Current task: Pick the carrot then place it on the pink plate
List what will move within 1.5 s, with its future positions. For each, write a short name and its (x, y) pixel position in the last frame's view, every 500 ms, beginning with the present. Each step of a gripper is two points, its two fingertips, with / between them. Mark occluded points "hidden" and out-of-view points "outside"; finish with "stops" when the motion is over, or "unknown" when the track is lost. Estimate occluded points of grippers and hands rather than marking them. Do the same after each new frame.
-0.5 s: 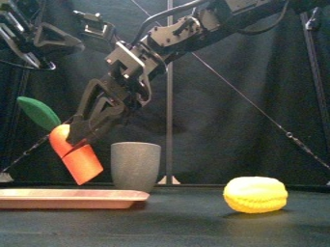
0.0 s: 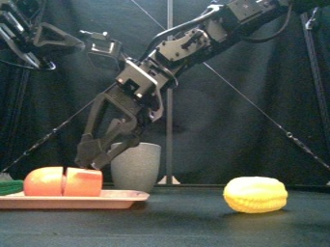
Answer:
robot's left gripper: (84, 48)/(84, 48) (83, 45)/(83, 45) (83, 43)/(82, 43) (83, 40)/(83, 40)
robot's right gripper: (113, 113)/(118, 123) (168, 31)/(165, 51) outside/(228, 17) outside/(269, 18)

